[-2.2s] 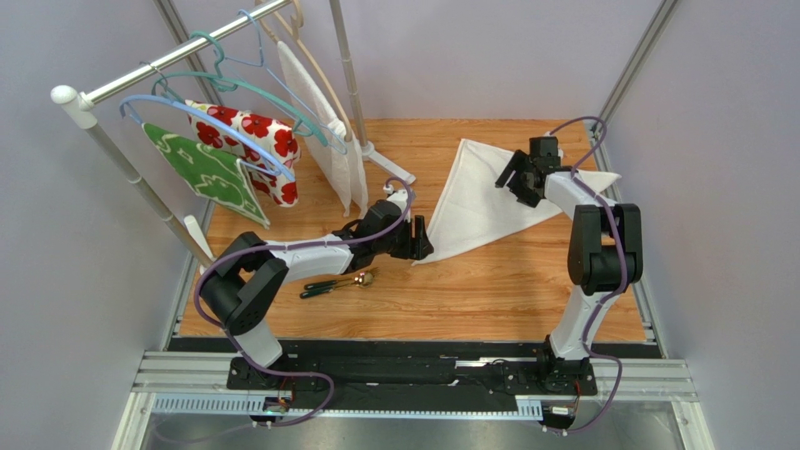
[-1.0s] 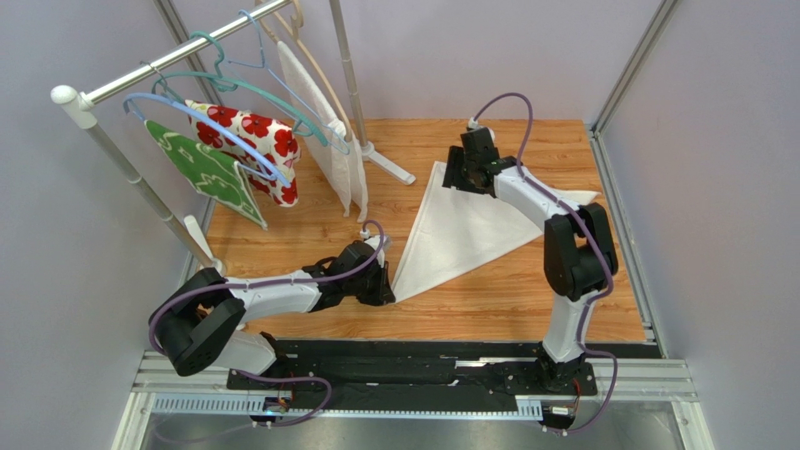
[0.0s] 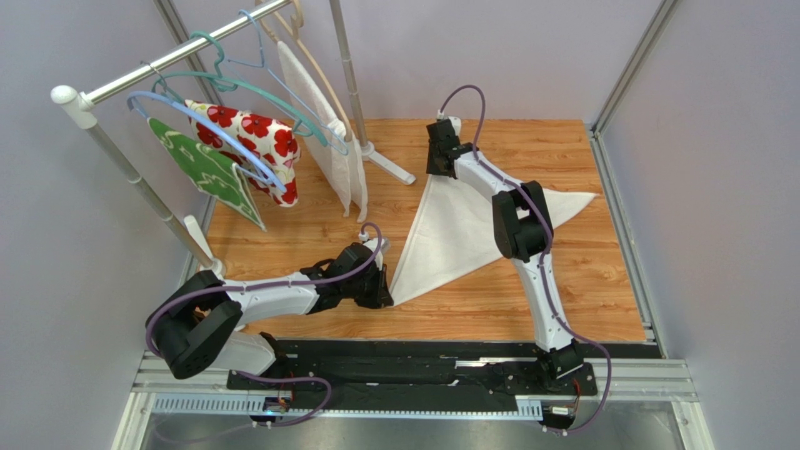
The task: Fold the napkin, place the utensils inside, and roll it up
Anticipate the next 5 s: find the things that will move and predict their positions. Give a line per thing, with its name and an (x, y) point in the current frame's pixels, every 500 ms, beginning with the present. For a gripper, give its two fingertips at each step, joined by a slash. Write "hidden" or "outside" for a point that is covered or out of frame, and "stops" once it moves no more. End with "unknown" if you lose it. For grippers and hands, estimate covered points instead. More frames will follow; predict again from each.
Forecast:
robot's left gripper: (392, 302)/(392, 302) (391, 304)/(391, 304) (391, 305)/(391, 305) (390, 306)/(390, 306) (391, 306)/(391, 306) (392, 306)/(392, 306) (378, 300)/(398, 303) (343, 290)/(367, 291) (324, 287)/(349, 289) (327, 283)/(351, 287) (345, 289)/(358, 291)
robot's right gripper: (435, 169)/(443, 170) (439, 167)/(440, 167) (438, 165)/(438, 165) (434, 163)/(434, 163) (429, 162)/(429, 162) (423, 163)/(423, 163) (410, 162)/(429, 165) (449, 137)/(471, 142) (453, 171)/(474, 177) stops

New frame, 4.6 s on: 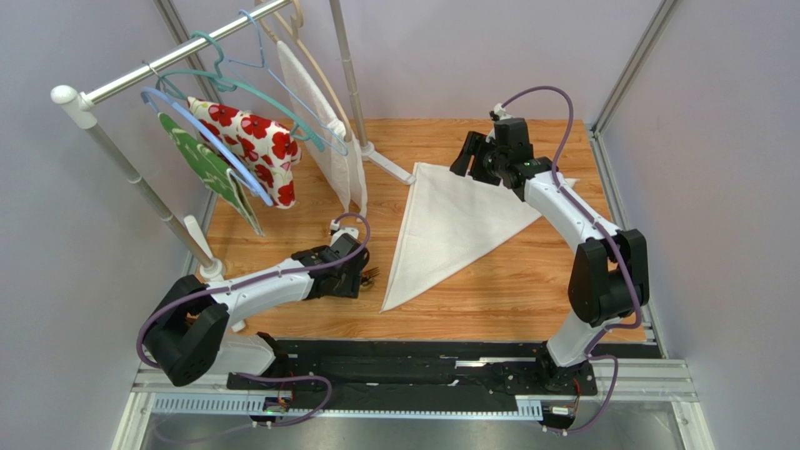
gold fork with dark handle: (344, 280) (344, 280) (344, 280) (344, 279) (344, 279) (344, 279) (347, 281) (347, 274) (403, 256) (456, 239) (467, 232)
gold spoon with dark handle: (339, 289) (342, 292) (344, 292) (348, 289) (348, 289) (348, 289) (354, 298) (358, 302) stops
robot's left gripper: (330, 286)/(352, 289) (349, 288)/(362, 290) (360, 278)/(367, 278) (350, 265)/(371, 269) (337, 276)/(354, 280) (348, 274)/(354, 276) (354, 270)/(354, 270) (352, 263)/(352, 263) (435, 232)/(435, 232) (473, 232)/(473, 232) (484, 226)/(484, 226)
robot's right gripper: (453, 168)/(474, 173) (455, 168)/(475, 174) (456, 169)/(475, 175) (455, 171)/(474, 177) (463, 168)/(482, 175) (470, 168)/(488, 175) (471, 167)/(489, 175) (477, 166)/(495, 174) (522, 159)/(540, 170) (533, 166)/(551, 177) (530, 169)/(548, 180)

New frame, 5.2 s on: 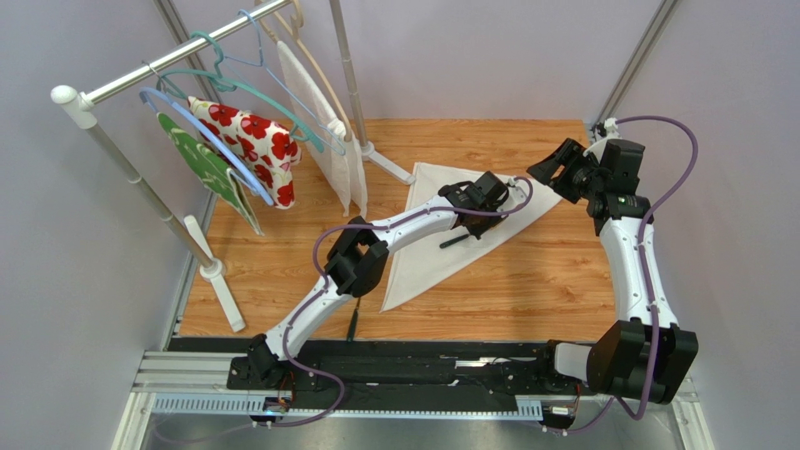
gold spoon with dark handle: (359, 302) (359, 302) (359, 302) (359, 302) (359, 302) (360, 299) (413, 262) (463, 236) (477, 233) stops
robot's left gripper: (482, 231)/(482, 231) (482, 227)/(482, 227) (446, 221)/(463, 236) (355, 296)/(374, 301) (342, 318)/(360, 320) (357, 320)/(357, 320) (408, 261)/(408, 261) (462, 243)/(462, 243) (469, 246)/(469, 246) stops

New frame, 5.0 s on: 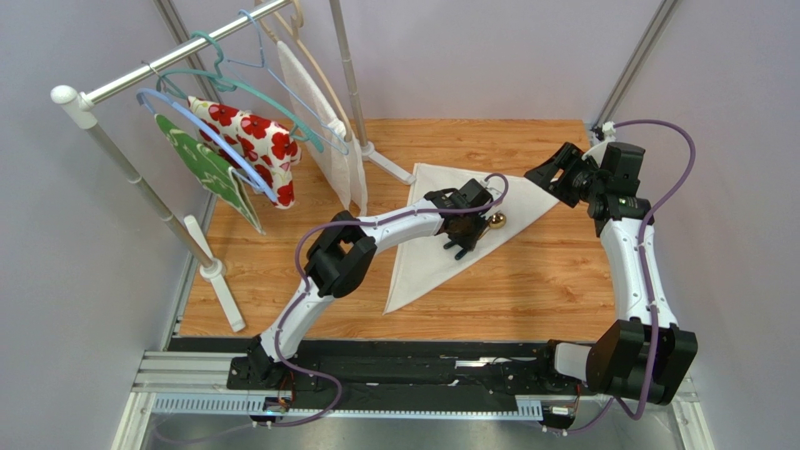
robot's left gripper: (469, 245)/(474, 249) (464, 239)/(477, 248) (433, 248)/(446, 259) (414, 266)/(427, 274) (406, 271)/(420, 279) (404, 273)/(418, 280) (402, 270)/(416, 277) (370, 243)/(385, 248) (360, 242)/(375, 248) stops
robot's right gripper: (528, 174)/(545, 185) (529, 174)/(546, 185) (565, 180)/(582, 195) (575, 187)/(588, 199) (570, 181)/(582, 192) (573, 181)/(579, 187) (578, 183)/(578, 183) (567, 167)/(567, 168) (491, 201)/(491, 201) (471, 216)/(471, 216) (453, 226)/(453, 226)

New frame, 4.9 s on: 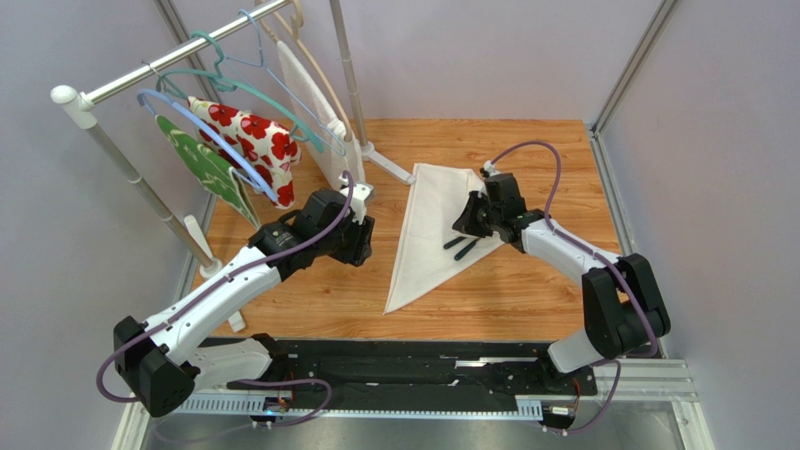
robot's left gripper: (356, 245)/(371, 252) (356, 245)/(371, 252) (352, 239)/(375, 250) (324, 224)/(349, 229) (324, 223)/(349, 227) (325, 224)/(349, 228) (324, 223)/(348, 228) (313, 218)/(338, 222) stops
robot's right gripper: (455, 226)/(455, 226) (451, 243)/(451, 243) (437, 246)/(455, 245) (400, 294)/(413, 281) (388, 316)/(397, 298) (388, 312)/(394, 298) (384, 307)/(384, 307) (377, 297)/(377, 297) (454, 211)/(454, 211) (502, 230)/(502, 230) (494, 221)/(494, 221)

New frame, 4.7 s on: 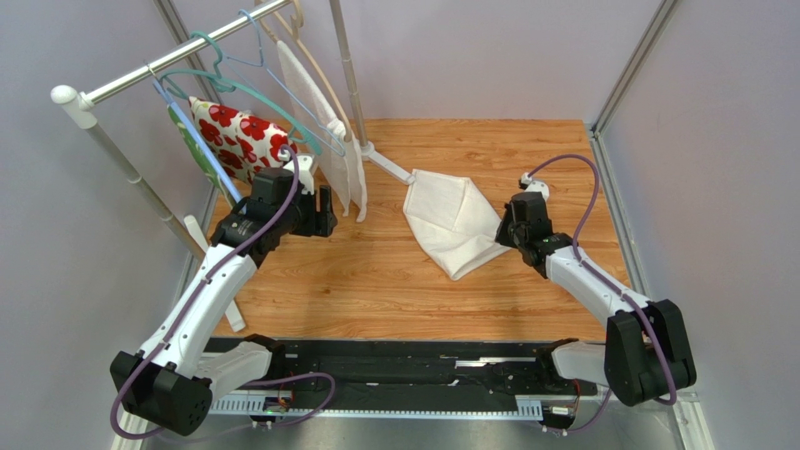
white cloth napkin: (455, 222) (456, 222) (456, 222) (456, 222) (456, 223) (457, 227) (456, 240) (452, 246) stops
robot's left gripper: (310, 218)/(335, 220) (312, 219)/(337, 221) (315, 221)/(340, 224) (325, 224)/(348, 224) (371, 241)/(390, 241) (374, 237)/(393, 237) (355, 242)/(376, 244) (362, 251)/(382, 251) (382, 244)/(400, 243) (398, 250)/(414, 250) (403, 258)/(410, 259)
robot's right gripper: (499, 230)/(499, 230) (499, 219)/(500, 219) (509, 233)/(510, 233) (485, 203)/(514, 207) (485, 218)/(510, 223) (483, 238)/(505, 247) (449, 289)/(473, 298) (456, 279)/(472, 283) (450, 295)/(458, 296) stops

